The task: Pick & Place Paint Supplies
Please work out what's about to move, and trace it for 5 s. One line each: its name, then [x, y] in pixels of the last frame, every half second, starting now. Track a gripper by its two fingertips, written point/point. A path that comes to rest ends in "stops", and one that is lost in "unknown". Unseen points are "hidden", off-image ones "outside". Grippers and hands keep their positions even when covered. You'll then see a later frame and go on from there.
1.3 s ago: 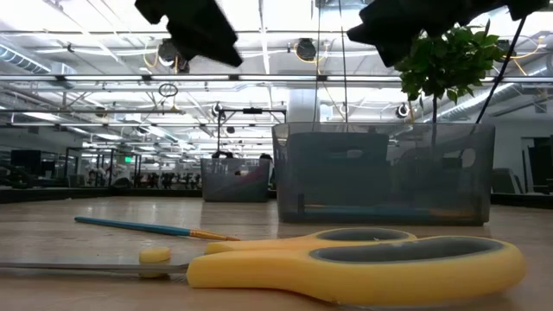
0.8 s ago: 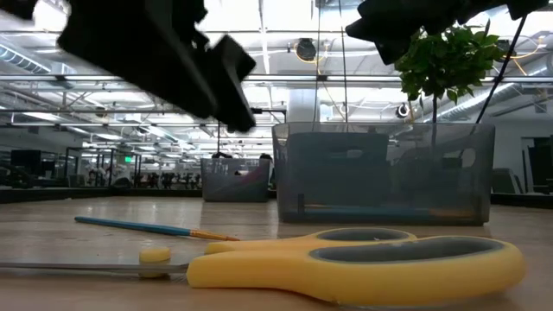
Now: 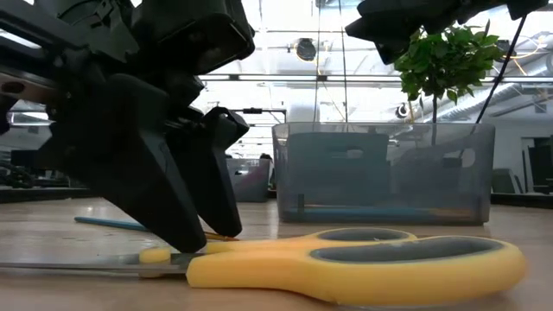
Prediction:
blue paintbrush: [158, 229] [139, 179] [120, 129] [100, 79] [123, 72] [145, 65] [168, 58] [182, 57] [197, 57] [216, 51] [298, 59]
robot's left gripper: [214, 250]/[176, 265] [192, 262]/[190, 262] [214, 189]/[213, 189] [194, 60]/[193, 60] [161, 25]/[161, 25] [170, 8]/[170, 8] [198, 4]/[198, 4] outside outside outside [232, 17]/outside
robot's right gripper: [352, 19]/[343, 36] [352, 19]/[343, 36] [353, 20]/[344, 36] [355, 26]/[346, 42] [346, 22]/[339, 37] [267, 30]/[271, 53] [194, 49]/[205, 77] [184, 32]/[194, 57] [187, 40]/[190, 48] [194, 37]/[194, 37] [274, 15]/[274, 15]

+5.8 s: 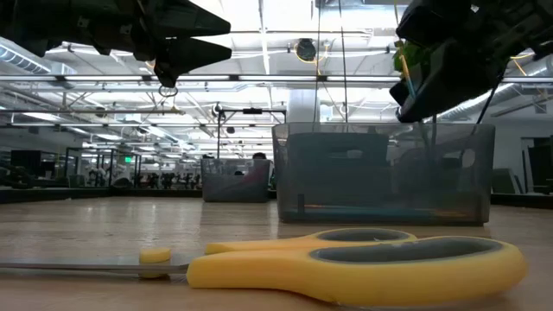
blue paintbrush: [414, 93] [415, 96] [391, 211] stops
yellow-handled scissors: [298, 266] [298, 266] [298, 266] [298, 266] [298, 266] [298, 266] [302, 268] [286, 260] [100, 237] [59, 214] [62, 214]
robot's left gripper: [231, 52]/[229, 27] [231, 52]/[229, 27] [231, 52]/[229, 27] [224, 35]/outside [233, 2]/outside [135, 186]/outside [63, 308]/outside outside outside outside outside
robot's right gripper: [396, 125]/[396, 125] [402, 130]/[399, 132] [389, 94]/[373, 107] [357, 10]/[341, 34] outside/[340, 1] outside outside outside stops

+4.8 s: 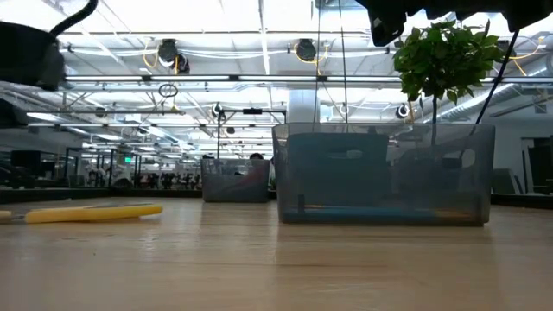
yellow-handled scissors: [62, 214] [62, 214] [62, 214] [61, 214] [68, 214] [105, 167] [182, 60] [219, 69] [237, 87] [244, 95] [249, 85]
robot's left gripper: outside outside [136, 170]/[137, 159] [136, 193]/[142, 184] [125, 235]/[130, 236] [143, 203]/[144, 202] [223, 37]/[223, 34] [247, 29]/[248, 26] [259, 61]/[259, 60] [259, 82]/[260, 81] [264, 47]/[264, 46]
robot's right gripper: outside outside outside outside outside outside outside outside outside outside/[343, 1] outside/[334, 3]

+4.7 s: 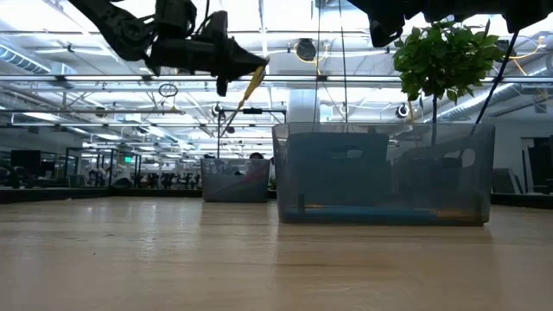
yellow-handled scissors: [247, 93] [250, 80] [253, 66] [263, 51] [259, 53] [240, 64] [254, 68] [251, 111] [251, 137] [243, 146] [237, 155]
robot's left gripper: [264, 67]/[265, 66] [259, 32]/[259, 30] [264, 32]/[263, 31] [263, 19]/[262, 17] [284, 23]/[285, 23] [261, 52]/[261, 53] [271, 44]/[272, 43] [270, 89]/[271, 88] [268, 118]/[269, 117] [263, 126]/[264, 125] [260, 135]/[261, 134]
robot's right gripper: outside outside/[329, 10] outside/[327, 12] outside/[327, 11] outside/[327, 14] [330, 26]/[322, 38] stops

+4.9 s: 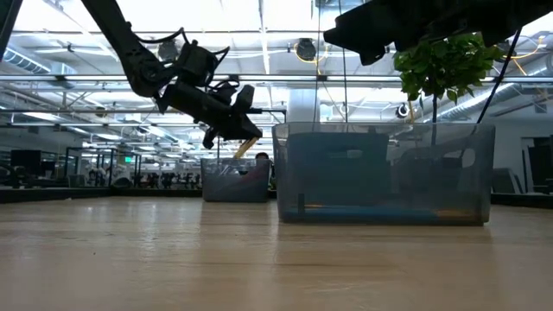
yellow-handled scissors: [238, 155] [236, 157] [234, 159] [233, 171] [233, 180] stops
robot's left gripper: [260, 136]/[261, 135] [258, 138]/[259, 137] [256, 143]/[258, 142] [253, 145]/[261, 140] [234, 83]/[238, 66] [170, 102]/[172, 89] [157, 109]/[154, 96] [152, 102]/[149, 91] [152, 96]/[150, 84] stops
robot's right gripper: [330, 30]/[322, 42] [330, 30]/[322, 42] [330, 30]/[322, 42] [330, 30]/[322, 42] [358, 32]/[347, 44] [433, 14]/[416, 28] [424, 51]/[419, 61] [439, 59]/[431, 67] [435, 92]/[427, 99] stops

